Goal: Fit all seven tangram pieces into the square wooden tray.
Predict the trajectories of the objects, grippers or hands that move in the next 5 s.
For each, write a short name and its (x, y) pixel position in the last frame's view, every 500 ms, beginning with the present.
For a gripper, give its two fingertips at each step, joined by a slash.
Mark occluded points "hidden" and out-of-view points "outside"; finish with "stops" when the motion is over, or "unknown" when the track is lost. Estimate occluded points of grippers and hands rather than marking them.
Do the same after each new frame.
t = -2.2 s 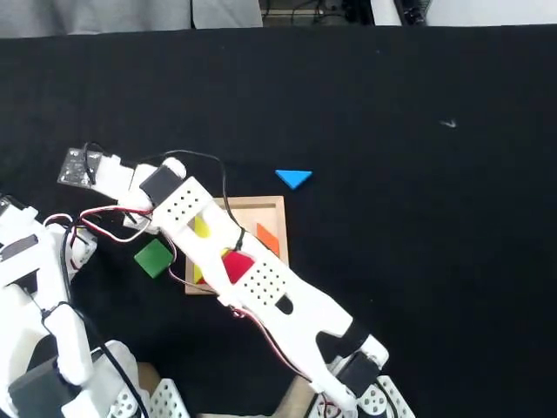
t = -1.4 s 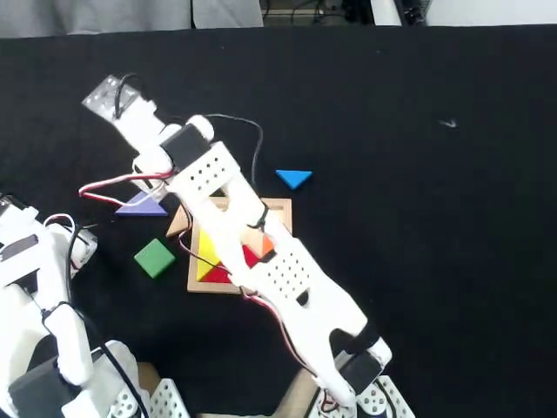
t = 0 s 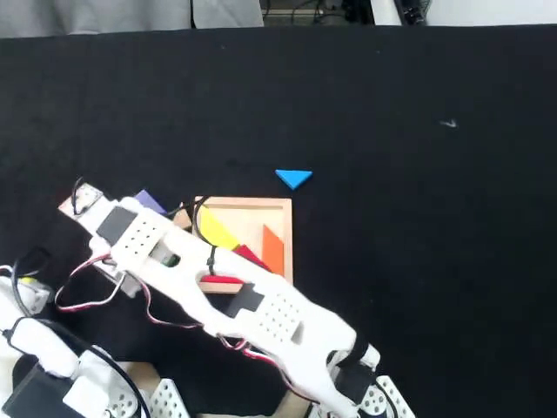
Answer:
green square piece: (162, 255) (164, 239) (166, 223) hidden hidden (241, 215) hidden hidden hidden hidden (242, 224)
left gripper: (35, 302)/(42, 295) (35, 302)/(42, 295) (35, 302)/(42, 295) (42, 296)/(50, 289) (108, 261)/(117, 255) (127, 249)/(138, 243) (131, 246)/(142, 240) stops
right gripper: (152, 267)/(171, 245) (155, 250)/(173, 229) (158, 233)/(176, 213) (200, 208)/(220, 191) (229, 216)/(249, 199) (232, 222)/(251, 206) (234, 231)/(253, 214) (234, 233)/(253, 216) (233, 233)/(254, 215) (231, 235)/(257, 215) (254, 221)/(278, 204)

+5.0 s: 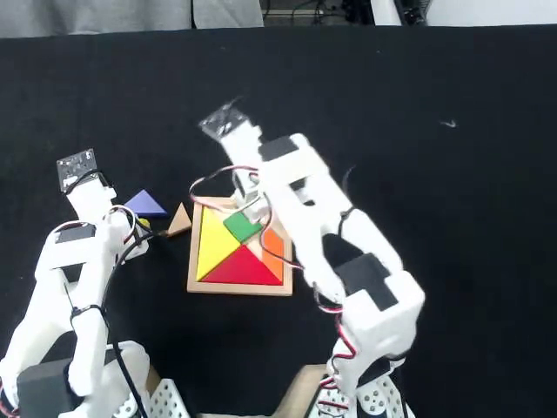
small tan triangle: (179, 222) (179, 222) (179, 222) (179, 222) (179, 222) (171, 226) (166, 227) (166, 227) hidden hidden (176, 228)
left gripper: (131, 246)/(142, 240) (135, 246)/(148, 239) (139, 245)/(154, 238) (153, 236)/(170, 232) (172, 220)/(192, 221) (163, 218)/(185, 221) (159, 220)/(184, 238) (161, 223)/(192, 246) (161, 229)/(186, 253) (162, 226)/(188, 249) (172, 223)/(194, 239)
right gripper: (254, 221)/(278, 204) (281, 205)/(305, 192) (309, 188)/(332, 180) (321, 196)/(344, 190) (324, 221)/(345, 214) stops

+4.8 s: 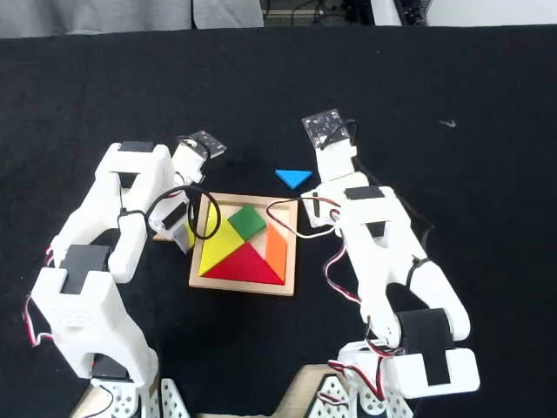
small tan triangle: (169, 231) (186, 224) (211, 224) (254, 246) (255, 247) (254, 248) (253, 249) hidden hidden hidden (259, 246)
left gripper: (165, 226)/(191, 244) (181, 219)/(200, 233) (202, 218)/(212, 230) (238, 238)/(236, 256) (242, 236)/(241, 252) (191, 222)/(199, 225) (139, 209)/(157, 197) (129, 232)/(144, 222) (120, 255)/(132, 248) (110, 278)/(120, 273) (112, 278)/(122, 273)
right gripper: (324, 221)/(345, 214) (324, 221)/(345, 214) (333, 219)/(354, 214) (371, 210)/(391, 211) (372, 211)/(392, 212) (346, 219)/(365, 216) (320, 226)/(338, 219) (296, 235)/(311, 228) (272, 244)/(284, 236) (247, 253)/(258, 244) (262, 237)/(272, 229)

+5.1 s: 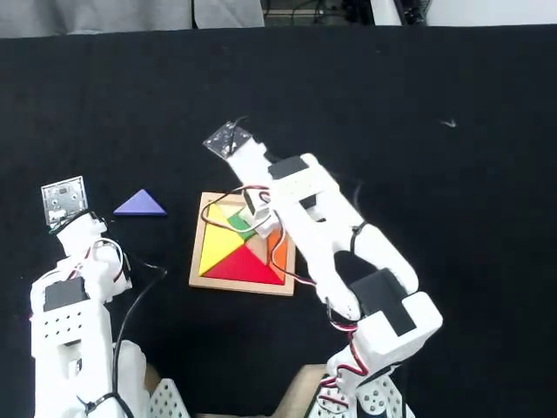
right gripper: (265, 233)/(275, 226) (265, 250)/(274, 241) (260, 253)/(269, 245) (268, 226)/(277, 217) (258, 213)/(268, 206) (242, 219)/(251, 212) (259, 212)/(268, 201) (291, 194)/(298, 175) (293, 193)/(298, 172) stops

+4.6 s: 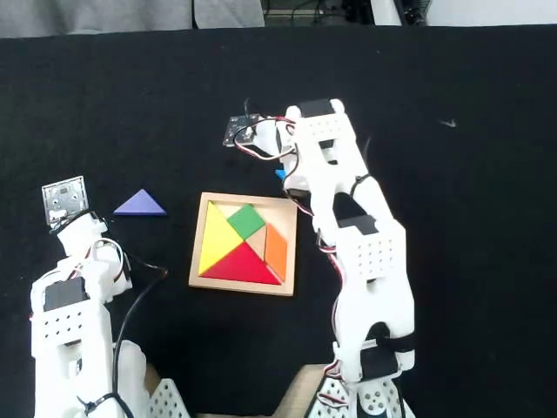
small blue triangle: (292, 178) (292, 182) (292, 186) (292, 190) hidden hidden hidden hidden hidden hidden hidden
right gripper: (295, 192)/(298, 169) (293, 190)/(296, 170) (291, 189)/(295, 171) (289, 189)/(293, 173) (288, 194)/(292, 178) (287, 199)/(292, 183) (286, 196)/(291, 181) (286, 188)/(291, 173) (286, 180)/(291, 165) (231, 211)/(235, 196) (229, 218)/(231, 202)

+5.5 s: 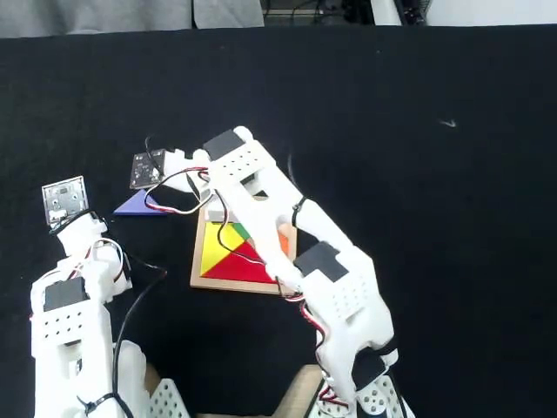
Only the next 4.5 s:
purple triangle: (141, 206) (141, 206) (141, 206) (141, 206) (141, 206) (141, 206) (141, 206) (144, 206) hidden (161, 217)
left gripper: (112, 278)/(123, 273) (112, 278)/(123, 273) (112, 278)/(122, 274) (108, 280)/(118, 275) (104, 282)/(115, 277) (114, 260)/(127, 257) (124, 234)/(139, 232) (121, 211)/(135, 207) (139, 205)/(160, 209) (147, 190)/(165, 193)
right gripper: (226, 218)/(228, 201) (225, 213)/(228, 195) (235, 211)/(239, 193) (285, 220)/(294, 206) (336, 229)/(349, 219) (339, 245)/(352, 237) (331, 259)/(345, 253) stops

